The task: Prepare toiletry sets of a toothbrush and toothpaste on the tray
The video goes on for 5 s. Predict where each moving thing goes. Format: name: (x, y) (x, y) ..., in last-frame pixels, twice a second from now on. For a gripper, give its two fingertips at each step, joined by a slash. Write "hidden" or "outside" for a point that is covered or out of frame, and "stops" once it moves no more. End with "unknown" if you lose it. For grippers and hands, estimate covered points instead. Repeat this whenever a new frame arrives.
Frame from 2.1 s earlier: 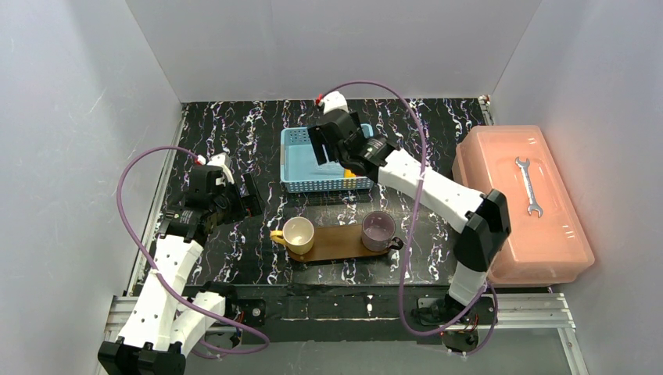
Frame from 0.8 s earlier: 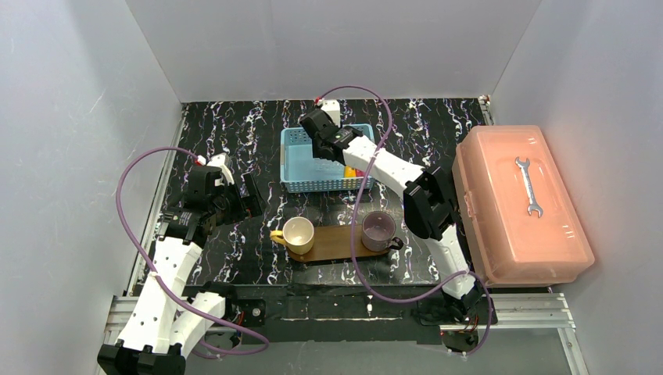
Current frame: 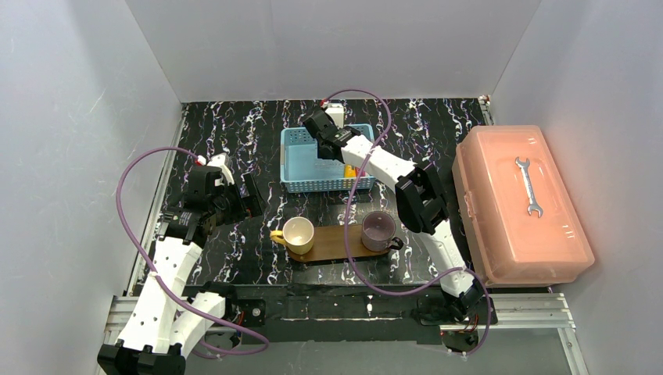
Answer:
clear plastic toothbrush holder: (326, 157) (326, 157) (328, 153) (330, 148) (332, 159) (335, 183) (335, 205) (337, 221) (338, 230) (339, 235) (339, 235)
robot's right gripper: (327, 151)/(336, 151) (331, 150)/(332, 150) (331, 142)/(333, 142) (333, 132)/(335, 133) (334, 155)/(336, 154) (335, 186)/(337, 185) (337, 206)/(339, 206) (337, 217)/(339, 217) (338, 228)/(340, 228) (341, 236)/(343, 236) (340, 237)/(342, 237)

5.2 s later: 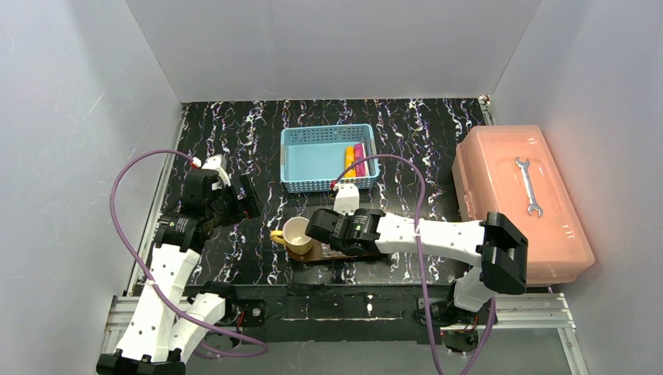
robot's right gripper: (340, 237)/(342, 237) (337, 237)/(342, 237) (335, 237)/(344, 236) (332, 227)/(344, 225) (338, 193)/(351, 191) (344, 165)/(359, 164) (339, 157)/(354, 156) (344, 162)/(358, 161) (342, 164)/(356, 163) (341, 166)/(354, 165) (344, 165)/(351, 165)

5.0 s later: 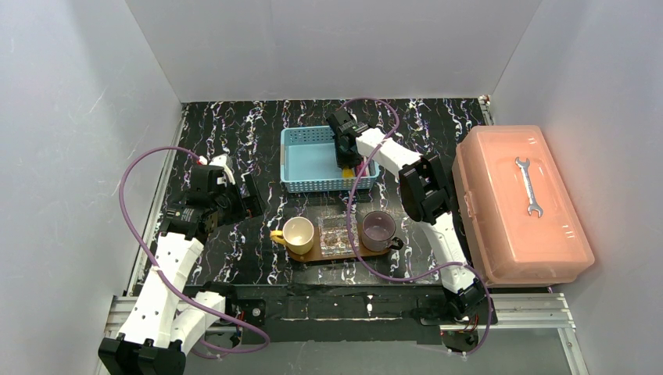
yellow toothpaste tube: (348, 163) (347, 161) (350, 152) (344, 164) (340, 194) (330, 225) (318, 239) (315, 243) (315, 244) (312, 243) (308, 238)
robot's left gripper: (236, 212)/(265, 206) (236, 212)/(265, 206) (237, 212)/(266, 207) (253, 212)/(279, 207) (275, 217)/(294, 212) (285, 224)/(297, 220) (288, 234)/(296, 232) (291, 237)/(295, 237) (292, 237)/(295, 237) (291, 237)/(294, 238) (287, 231)/(290, 232)
robot's right gripper: (343, 166)/(351, 165) (343, 156)/(350, 156) (344, 131)/(351, 130) (333, 163)/(339, 159) (331, 197)/(336, 190) (320, 232)/(323, 224) (305, 244)/(307, 235) (304, 247)/(306, 237) (304, 248)/(306, 237) (304, 251)/(308, 227) (317, 237)/(329, 211)

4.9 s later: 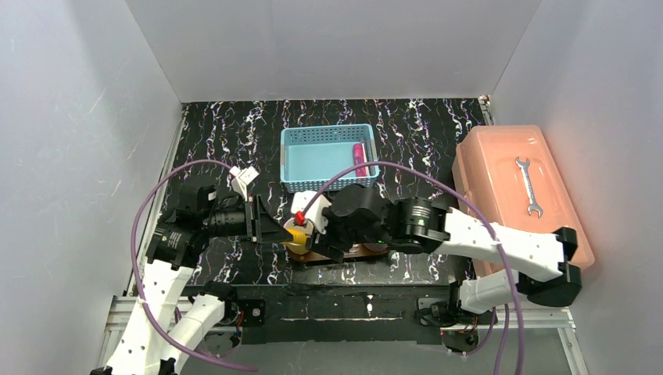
yellow toothpaste tube: (309, 241) (305, 228) (301, 217) (300, 208) (303, 203) (308, 200) (311, 198) (318, 197) (327, 196) (335, 201) (338, 208)
robot's left gripper: (289, 236)/(292, 236) (284, 227)/(287, 228) (277, 221)/(281, 221) (277, 215)/(280, 214) (281, 211)/(283, 209) (284, 210)/(285, 209) (288, 208)/(289, 207) (288, 214)/(296, 211) (276, 212)/(293, 209) (261, 214)/(285, 212) (252, 216)/(279, 216)
robot's right gripper: (313, 249)/(320, 222) (318, 223)/(336, 202) (333, 189)/(350, 183) (326, 198)/(335, 195) (322, 196)/(325, 194) (324, 194)/(325, 193) (328, 192)/(328, 192) (327, 199)/(327, 199) (333, 191)/(333, 191) (345, 189)/(345, 189) (340, 202)/(340, 202)

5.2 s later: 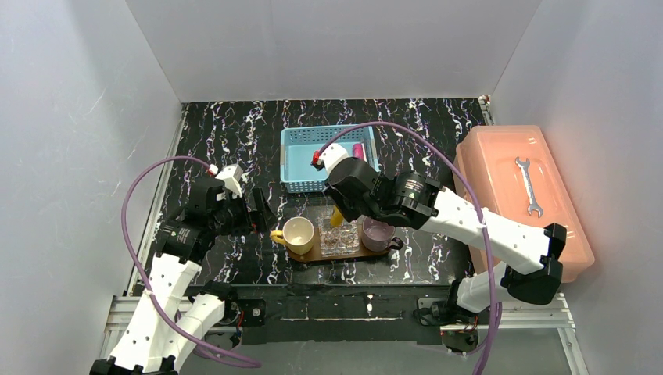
yellow toothpaste tube: (340, 210) (335, 212) (331, 214) (329, 217) (328, 221) stops
robot's right gripper: (339, 202)/(339, 202) (332, 203)/(332, 203) (329, 204)/(329, 204) (328, 208)/(328, 208) (327, 214)/(327, 214) (328, 216)/(328, 216) (328, 215)/(329, 215) (325, 217)/(330, 213) (322, 194)/(332, 187) (334, 166)/(348, 159) (343, 164)/(359, 157)

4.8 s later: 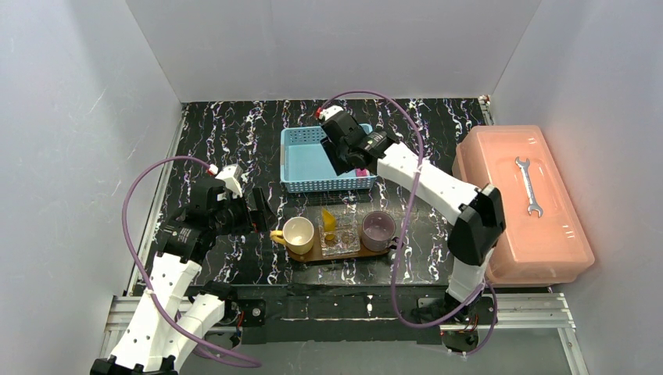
pink toothpaste tube: (359, 160) (359, 160) (359, 160) (359, 160) (358, 160) (357, 161) (355, 155) (350, 155) (340, 170) (330, 204) (322, 232)
robot's left gripper: (249, 219)/(277, 218) (249, 219)/(277, 218) (250, 219)/(277, 219) (250, 219)/(277, 219) (250, 220)/(277, 219) (250, 220)/(277, 219) (250, 220)/(278, 219) (254, 215)/(281, 214) (272, 207)/(294, 205) (287, 211)/(300, 208) (293, 223)/(301, 220)
robot's right gripper: (338, 166)/(351, 159) (344, 164)/(360, 156) (347, 159)/(364, 153) (347, 160)/(364, 154) (348, 165)/(364, 159) (352, 163)/(357, 161) (349, 153)/(355, 151) (343, 141)/(348, 138) (330, 172)/(334, 166) (322, 211)/(325, 204) (310, 236)/(312, 228)

